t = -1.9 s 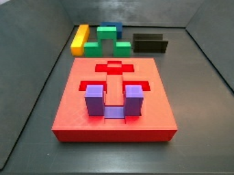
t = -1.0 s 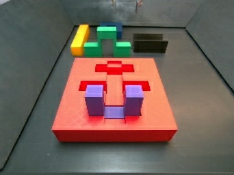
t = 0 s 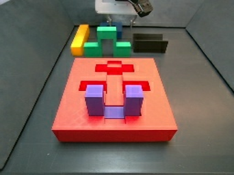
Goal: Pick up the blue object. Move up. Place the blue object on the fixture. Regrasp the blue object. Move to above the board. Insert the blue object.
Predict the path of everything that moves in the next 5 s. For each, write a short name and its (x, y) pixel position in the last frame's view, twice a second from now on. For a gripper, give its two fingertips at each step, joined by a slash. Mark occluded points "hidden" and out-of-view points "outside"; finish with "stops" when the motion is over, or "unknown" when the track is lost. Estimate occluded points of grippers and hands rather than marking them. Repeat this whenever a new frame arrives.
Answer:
blue U-shaped block: (111, 30) (111, 30) (111, 30) (113, 30) (113, 29) (113, 28) (112, 23) (113, 16) (119, 17) (129, 16) (137, 17)
gripper: (130, 30)/(112, 29) (130, 32)/(111, 32) (129, 35)/(111, 34) (124, 35)/(116, 35) (124, 35)/(116, 34) (124, 34)/(116, 33) (124, 29)/(116, 29) (125, 22)/(116, 21) (134, 19)/(124, 20) (143, 18)/(133, 18) (153, 17)/(143, 17)

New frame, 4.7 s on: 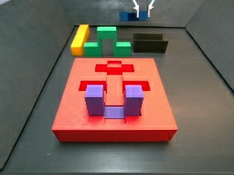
blue U-shaped block: (133, 16) (140, 18) (146, 20) (152, 22) (157, 27) (159, 29) (158, 32) (156, 32) (155, 33) (155, 35) (154, 36)
gripper: (148, 17)/(138, 17) (157, 15)/(146, 16) (165, 15)/(154, 16) (171, 18)/(159, 19) (177, 23)/(165, 24) (179, 26)/(167, 27) (177, 28)/(165, 29) (174, 29)/(163, 29) (174, 31)/(163, 31) (174, 31)/(163, 32) (181, 31)/(156, 32)

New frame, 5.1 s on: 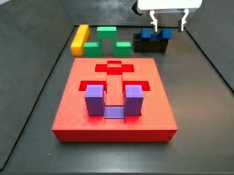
gripper: (181, 31)/(156, 32) (185, 21)/(159, 22) (194, 16)/(168, 15) (196, 14)/(169, 12) (195, 19)/(169, 16) (196, 17)/(171, 14) (194, 20)/(168, 19) (190, 21)/(164, 21) (186, 28)/(161, 27) (182, 33)/(158, 31) (179, 36)/(155, 35)

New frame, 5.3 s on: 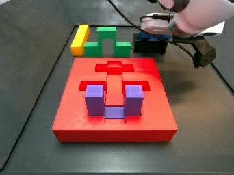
blue U-shaped block: (154, 37) (154, 37) (154, 36) (156, 31) (160, 18) hidden hidden hidden hidden hidden (131, 10)
gripper: (178, 36)/(155, 35) (171, 35)/(161, 35) (170, 36)/(159, 36) (170, 36)/(160, 36) (173, 30)/(163, 29) outside outside outside outside outside outside

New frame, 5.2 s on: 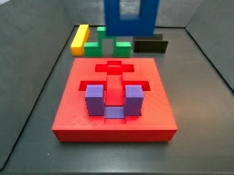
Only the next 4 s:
blue U-shaped block: (131, 10) (131, 34) (127, 45) (121, 47) (115, 48) (113, 52) (113, 59) (114, 65) (114, 65)
gripper: outside (154, 24)/(137, 26) (149, 34)/(133, 36) (145, 39)/(129, 40) (137, 39)/(122, 40) (135, 44)/(120, 44) (134, 52)/(120, 52) (134, 60)/(120, 60) (134, 60)/(120, 60)

